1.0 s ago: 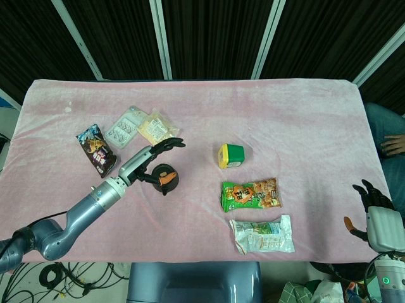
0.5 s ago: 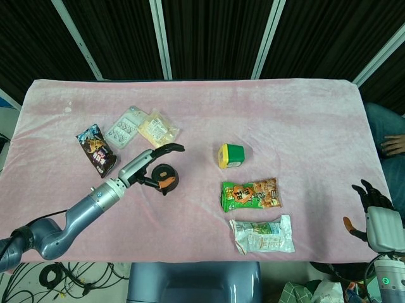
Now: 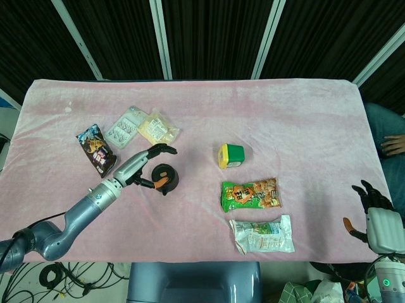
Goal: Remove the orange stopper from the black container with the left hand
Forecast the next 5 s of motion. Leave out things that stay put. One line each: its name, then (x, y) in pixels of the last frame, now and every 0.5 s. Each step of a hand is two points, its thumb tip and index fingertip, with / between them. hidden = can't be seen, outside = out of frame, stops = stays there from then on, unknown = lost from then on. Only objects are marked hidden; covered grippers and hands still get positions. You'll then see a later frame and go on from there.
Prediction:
black lid with orange knob: (163, 175) (163, 175) (163, 175) (163, 175) (163, 175) (163, 175) (163, 175) (164, 175) (164, 174) (164, 164) (128, 181)
left robot hand: (168, 179)/(177, 153) (162, 173)/(169, 152) (159, 172)/(162, 160) (164, 179)/(166, 167) (165, 179)/(167, 170) (163, 178)/(165, 169) (162, 177)/(163, 169) (162, 177)/(164, 172) (163, 175)/(164, 170) (162, 165)/(163, 160) (126, 182)/(128, 178)
human hand: (385, 137)/(381, 145) (384, 138)/(380, 145) (384, 139)/(380, 146) (379, 145)/(379, 153) (376, 145)/(377, 154) (377, 150)/(380, 161) (387, 160)/(387, 169) outside outside outside outside

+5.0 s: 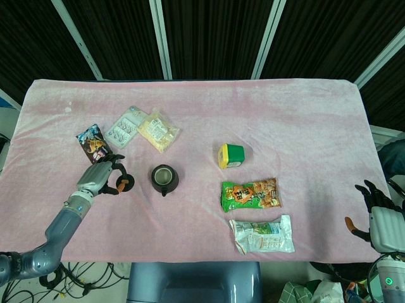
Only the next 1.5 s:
black lid with orange knob: (125, 182) (127, 197) (129, 205) (130, 206)
left robot hand: (123, 184)/(125, 179) (125, 198)/(127, 193) (128, 206)/(132, 197) (129, 208)/(139, 183)

